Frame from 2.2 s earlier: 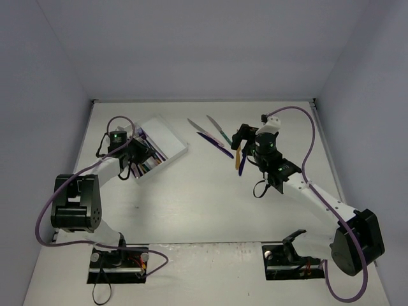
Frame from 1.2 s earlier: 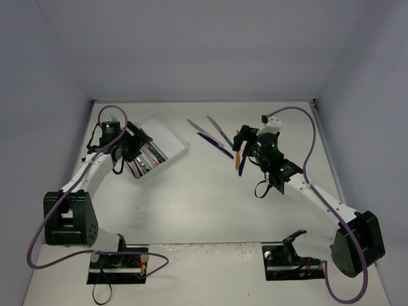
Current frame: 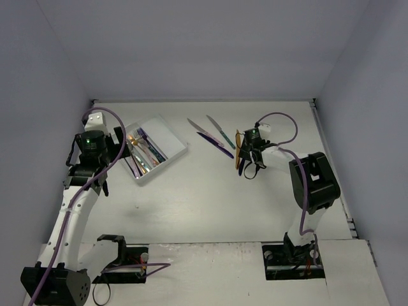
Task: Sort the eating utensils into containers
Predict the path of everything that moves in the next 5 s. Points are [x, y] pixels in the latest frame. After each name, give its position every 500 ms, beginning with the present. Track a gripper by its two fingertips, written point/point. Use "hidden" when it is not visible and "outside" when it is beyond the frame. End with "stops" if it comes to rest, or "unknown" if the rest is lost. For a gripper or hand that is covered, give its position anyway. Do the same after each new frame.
dark blue knife: [245, 156] [245, 156] [245, 156] [245, 156] [244, 155] [240, 150] [234, 143] [208, 140] [182, 136] [169, 135] [170, 133]
robot's right gripper: [246, 155]/[255, 158] [245, 158]/[254, 160] [246, 160]/[253, 162] [244, 161]/[248, 163] [245, 159]/[247, 159] [249, 160]/[250, 160] [235, 145]/[236, 144] [183, 126]/[184, 125] [166, 137]/[167, 136] [170, 138]/[178, 132] [224, 133]/[237, 133]

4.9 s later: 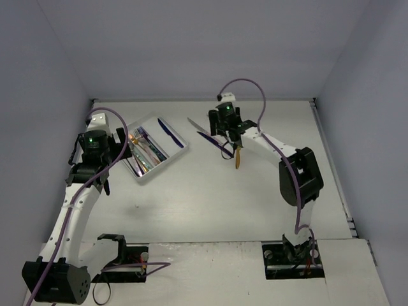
gold knife: [238, 149] [238, 149] [238, 149] [238, 149] [230, 148] [204, 145] [178, 142] [163, 141] stops
robot's right gripper: [216, 130]/[229, 128] [236, 147]/[246, 148] [236, 153]/[242, 153] [239, 151]/[240, 151] [241, 152]/[242, 152] [205, 132]/[206, 132] [166, 131]/[166, 130] [162, 139]/[165, 137] [197, 136]/[204, 132] [223, 147]/[231, 144] [223, 156]/[229, 153]

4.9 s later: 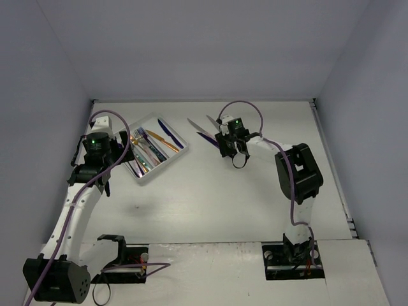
purple knife: [215, 145] [213, 156] [211, 166] [211, 168] [212, 168] [197, 142] [173, 123] [167, 136] stops
pink-handled knife: [205, 132] [212, 129] [216, 127] stops
robot's right gripper: [222, 153]/[229, 150] [223, 157]/[225, 156] [222, 177]/[226, 175] [212, 173]/[217, 169] [213, 170]/[214, 169] [209, 155]/[210, 154] [173, 121]/[174, 120] [166, 136]/[170, 134] [203, 132]/[210, 128] [233, 146]/[241, 143] [230, 148]/[237, 146]

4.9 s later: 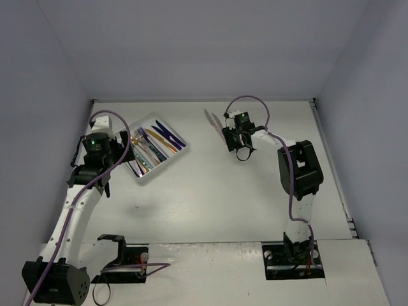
green-handled knife: [222, 131] [224, 131] [231, 150] [236, 163] [236, 163] [216, 137] [179, 117] [163, 133] [163, 138] stops
robot's right gripper: [230, 148]/[237, 145] [233, 147]/[233, 147] [244, 171]/[244, 171] [239, 171]/[246, 170] [236, 165]/[237, 165] [224, 144]/[225, 143] [176, 123]/[177, 123] [162, 133]/[168, 128] [200, 130]/[207, 126] [220, 131]/[227, 128] [220, 136]/[223, 134]

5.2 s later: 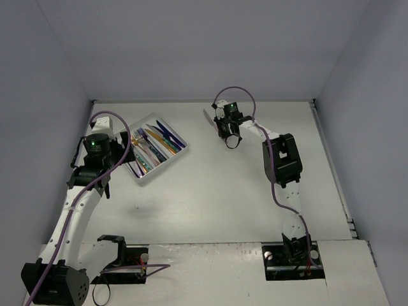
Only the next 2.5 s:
pink-handled knife: [215, 126] [193, 126] [158, 121] [160, 136] stops
robot's left gripper: [108, 153]/[129, 149] [108, 153]/[129, 149] [108, 153]/[129, 149] [108, 153]/[129, 149] [103, 153]/[125, 149] [77, 165]/[104, 160]
robot's right gripper: [220, 135]/[221, 135] [199, 137]/[200, 136] [167, 130]/[167, 130] [165, 140]/[172, 135] [194, 119]/[211, 112] [247, 137]/[272, 136]

